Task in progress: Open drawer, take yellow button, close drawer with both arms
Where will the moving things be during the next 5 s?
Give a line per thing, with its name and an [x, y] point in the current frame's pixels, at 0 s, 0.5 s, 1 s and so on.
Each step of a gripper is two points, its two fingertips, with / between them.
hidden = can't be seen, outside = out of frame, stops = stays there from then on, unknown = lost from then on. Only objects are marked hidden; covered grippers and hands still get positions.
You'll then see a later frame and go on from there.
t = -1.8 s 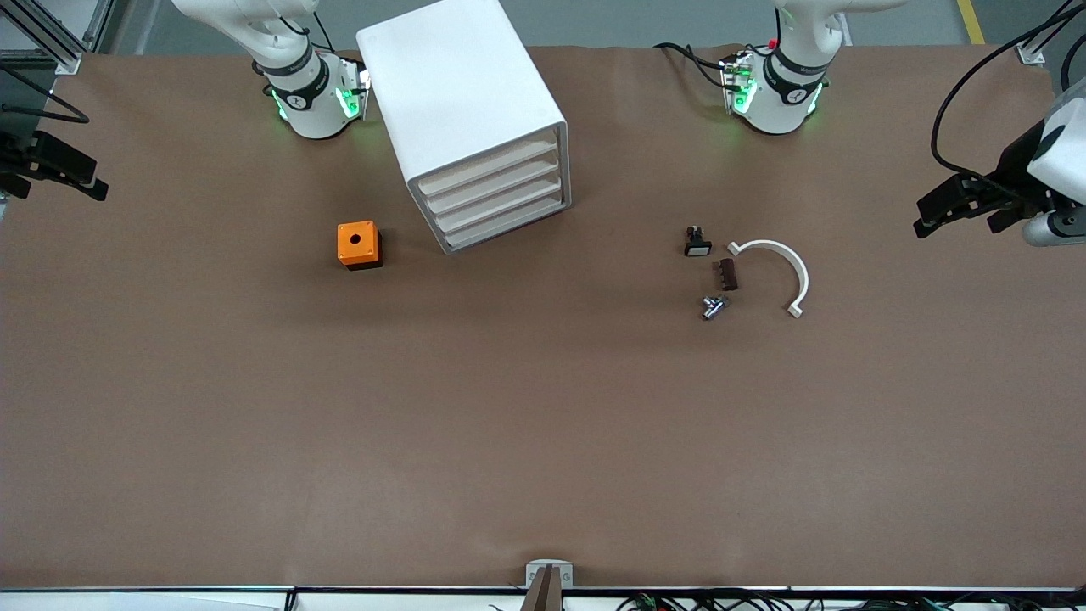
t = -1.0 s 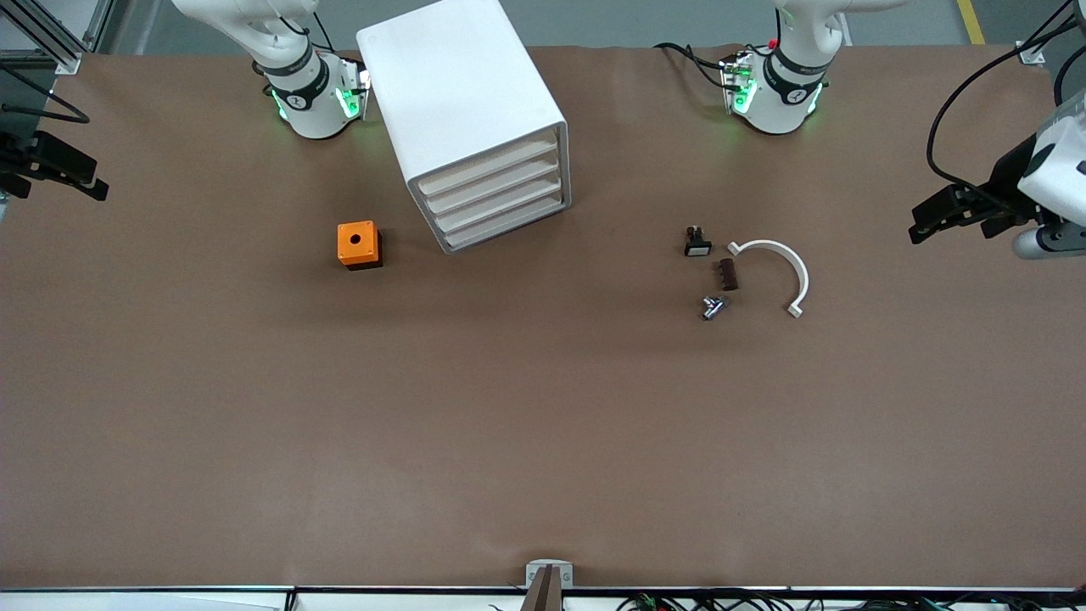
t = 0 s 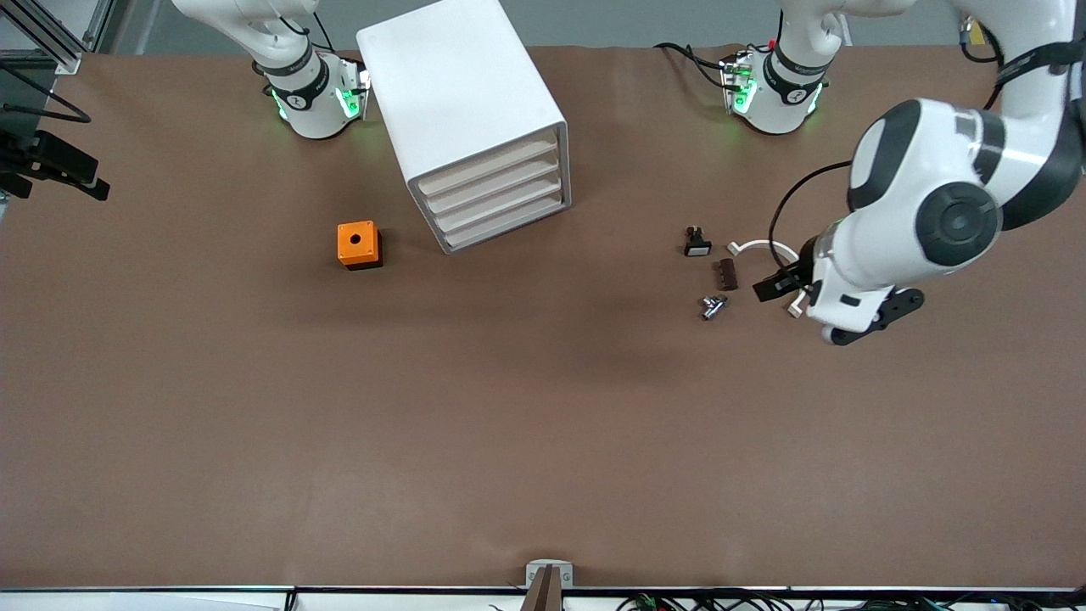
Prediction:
white cabinet drawer: [463, 98] [463, 98] [463, 98] [463, 98] [463, 98] [463, 98] [463, 98] [463, 98] [463, 98] [463, 98] [473, 121]
robot's left gripper: [762, 287]/[812, 261] [688, 296]/[728, 258] [637, 268]/[667, 225] [584, 244]/[597, 197] [550, 226]/[556, 186] [536, 199]/[539, 177] [529, 173]/[531, 154] [525, 165]/[526, 148] [520, 154]/[521, 140] [519, 146]/[519, 139] [523, 155]/[523, 152]
robot's right gripper: [32, 192]/[104, 194] [32, 192]/[104, 193] [31, 191]/[103, 193] [32, 191]/[104, 193] [32, 191]/[104, 193] [36, 196]/[107, 198] [49, 224]/[119, 227] [78, 262]/[143, 265] [110, 268]/[174, 276] [180, 257]/[239, 275] [231, 251]/[284, 274]

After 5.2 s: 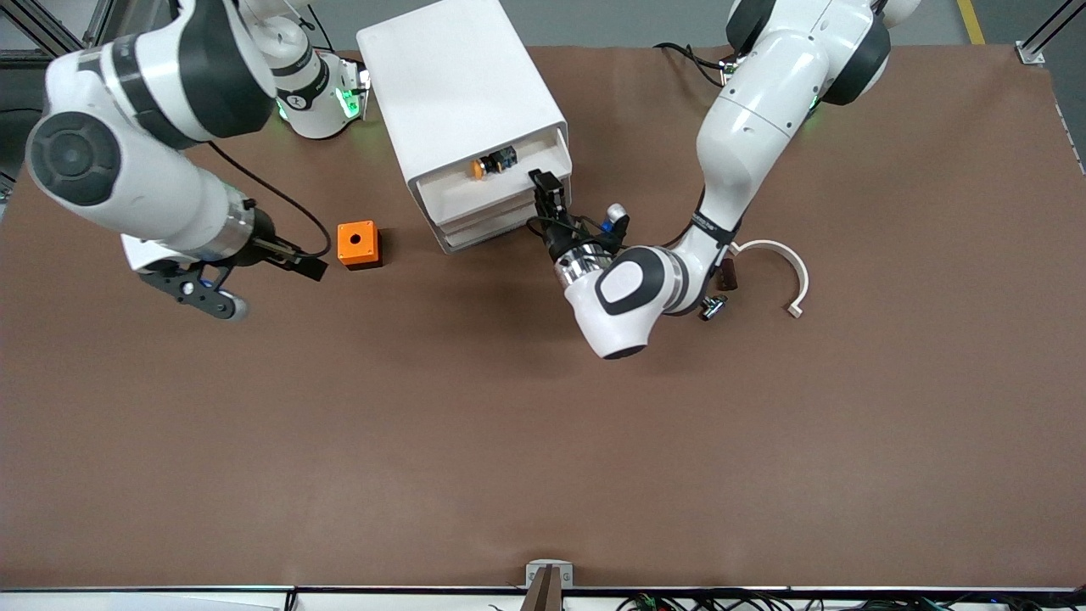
white cabinet drawer: [482, 141] [495, 170] [504, 192] stops
yellow button with dark body: [494, 163] [512, 192] [523, 214] [521, 217] [521, 221] [521, 221] [520, 221] [518, 222] [471, 238] [351, 283] [241, 339]
robot's left gripper: [532, 173]/[532, 169] [550, 204]/[550, 200] [558, 225]/[559, 219] [560, 242]/[563, 221] [571, 280]/[588, 243] [588, 306]/[615, 260] [594, 298]/[631, 256] [595, 326]/[635, 290] [580, 329]/[624, 299] [560, 315]/[604, 286] [537, 294]/[582, 269]
robot's right gripper: [267, 245]/[319, 270] [346, 225]/[395, 255] [445, 185]/[489, 216] [487, 187]/[527, 220] [500, 196]/[536, 230] [502, 198]/[536, 234] [512, 202]/[540, 232] [520, 211]/[535, 227] [490, 218]/[506, 234] [360, 263]/[382, 276] [241, 331]/[263, 338]

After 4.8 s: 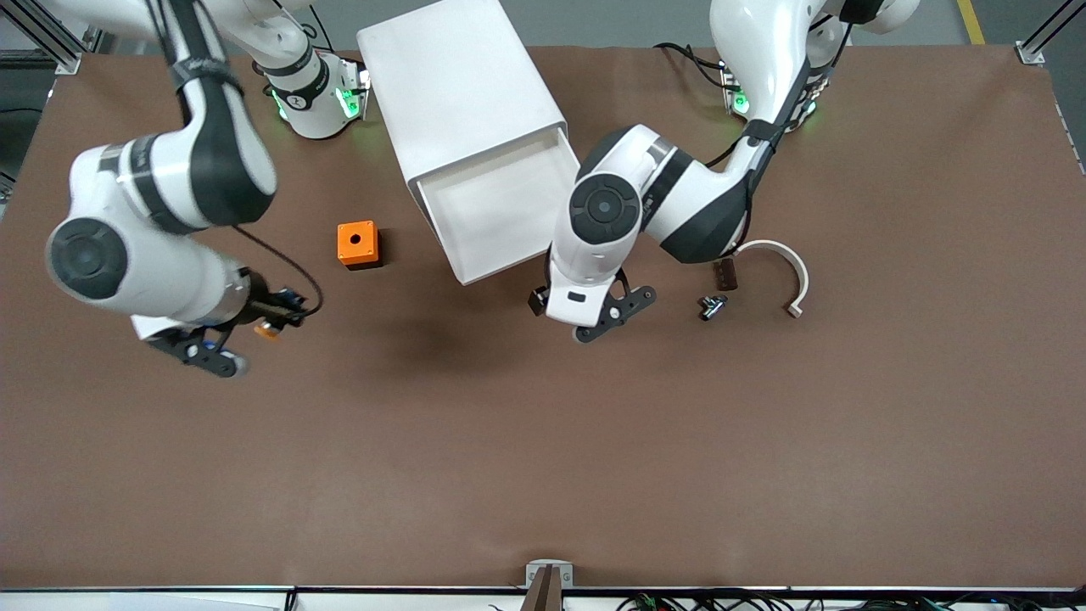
white cabinet drawer: [504, 192] [504, 192] [497, 177] [490, 161] [484, 146] [471, 117] [464, 101] stops
yellow button with dark body: [275, 317] [189, 371] [193, 376] [198, 380] stops
robot's left gripper: [547, 304]/[592, 277] [527, 285]/[573, 261] [510, 269]/[557, 248] [494, 247]/[541, 230] [485, 227]/[532, 210] [477, 203]/[523, 187] [472, 193]/[517, 176] [469, 187]/[513, 169] [474, 202]/[518, 182] [527, 243]/[579, 222] [646, 221]/[707, 207]
robot's right gripper: [278, 304]/[301, 313] [190, 361]/[211, 364] [174, 370]/[194, 370] [189, 374]/[209, 374] [179, 377]/[216, 376] [173, 374]/[217, 373] [135, 352]/[184, 350] [75, 290]/[133, 287] [88, 276]/[149, 275] [91, 277]/[152, 275] [50, 250]/[117, 250]

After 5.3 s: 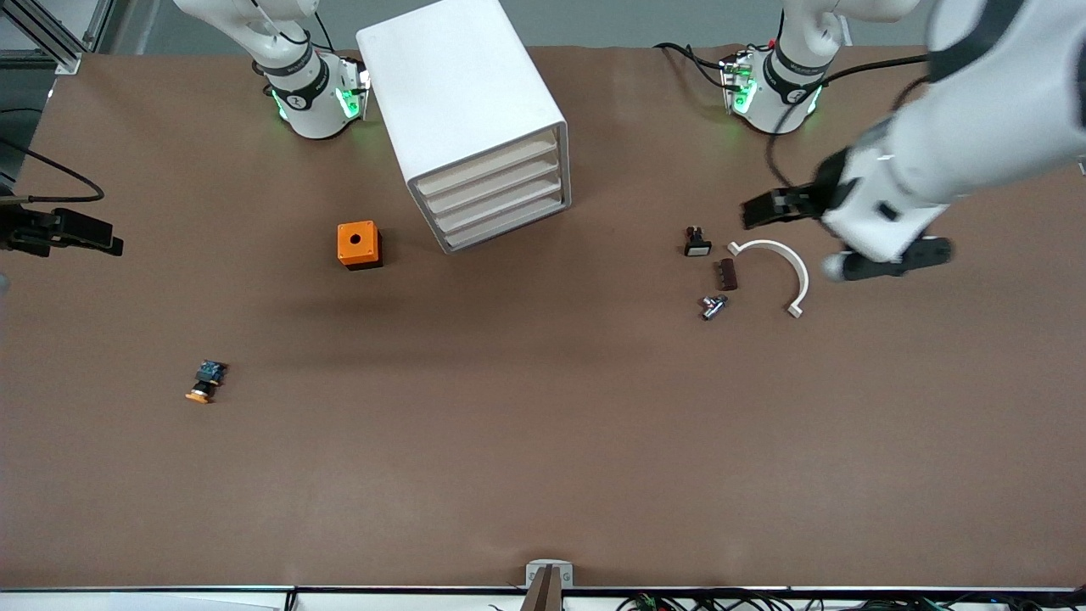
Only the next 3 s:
robot's left gripper: [743, 222]/[805, 212] [872, 227]/[931, 216] [876, 261]/[935, 249] [904, 264]/[968, 255] [912, 263]/[977, 254] stops
robot's right gripper: [50, 249]/[118, 248] [24, 231]/[96, 230] [17, 218]/[89, 217] [14, 210]/[86, 210] [17, 207]/[90, 206] [17, 206]/[90, 205] [30, 207]/[104, 204]

